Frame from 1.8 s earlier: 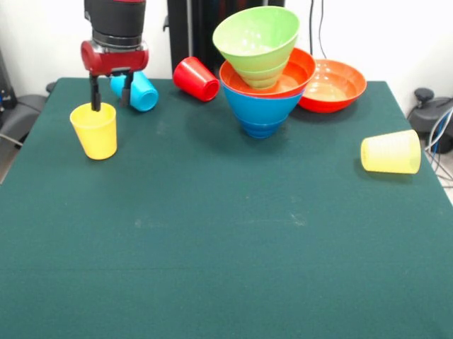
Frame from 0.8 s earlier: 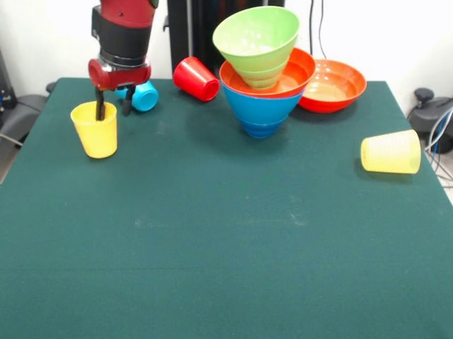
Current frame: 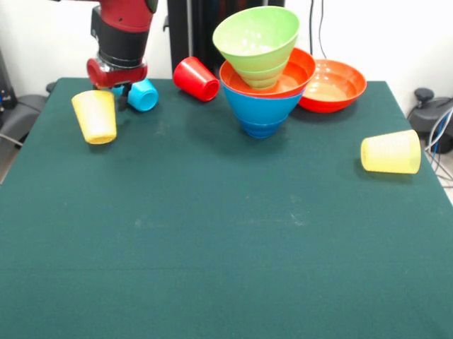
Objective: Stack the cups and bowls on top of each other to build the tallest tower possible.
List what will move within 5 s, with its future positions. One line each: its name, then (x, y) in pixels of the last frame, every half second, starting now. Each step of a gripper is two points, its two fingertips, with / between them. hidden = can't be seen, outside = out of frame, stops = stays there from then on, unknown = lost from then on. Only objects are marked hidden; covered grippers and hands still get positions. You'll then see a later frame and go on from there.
yellow cup: (96, 116) (90, 119) (90, 119) (91, 119) (99, 105) (81, 105) (67, 106) (60, 107) (62, 111) (65, 117) (66, 118)
robot gripper: (98, 114)/(121, 109) (110, 113)/(117, 112) (109, 113)/(116, 112) (107, 110)/(115, 109) (93, 78)/(102, 78) (93, 41)/(103, 41) (107, 31)/(117, 30) (123, 36)/(133, 34) (136, 49)/(145, 47) (135, 53)/(143, 51) (120, 50)/(128, 48)

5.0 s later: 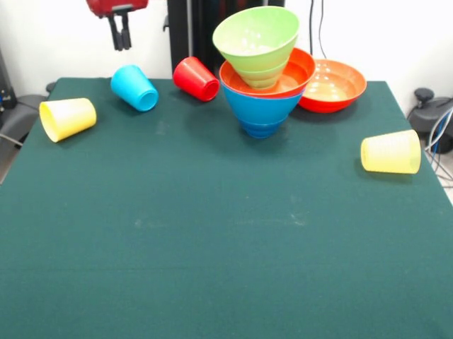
robot gripper: (119, 50)/(127, 49) (127, 47)/(135, 46) (140, 47)/(148, 46) (147, 51)/(154, 50) (136, 54)/(143, 53) (132, 54)/(139, 53) (126, 55)/(133, 54) (118, 59)/(125, 58) (113, 62)/(120, 61) (107, 60)/(115, 59) (110, 64)/(117, 63)

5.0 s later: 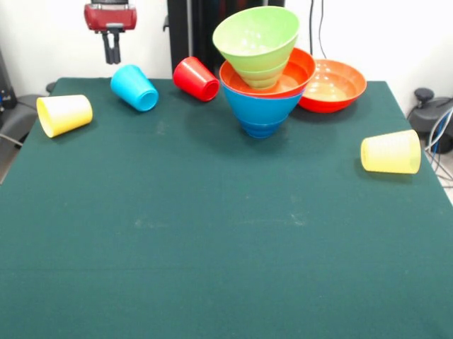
robot gripper: (110, 64)/(117, 63) (116, 65)/(123, 64) (121, 65)/(128, 64) (119, 63)/(126, 62) (108, 64)/(116, 64) (103, 68)/(110, 68) (109, 68)/(116, 68) (113, 68)/(120, 68) (115, 71)/(122, 71) (118, 75)/(125, 75) (120, 76)/(127, 76)

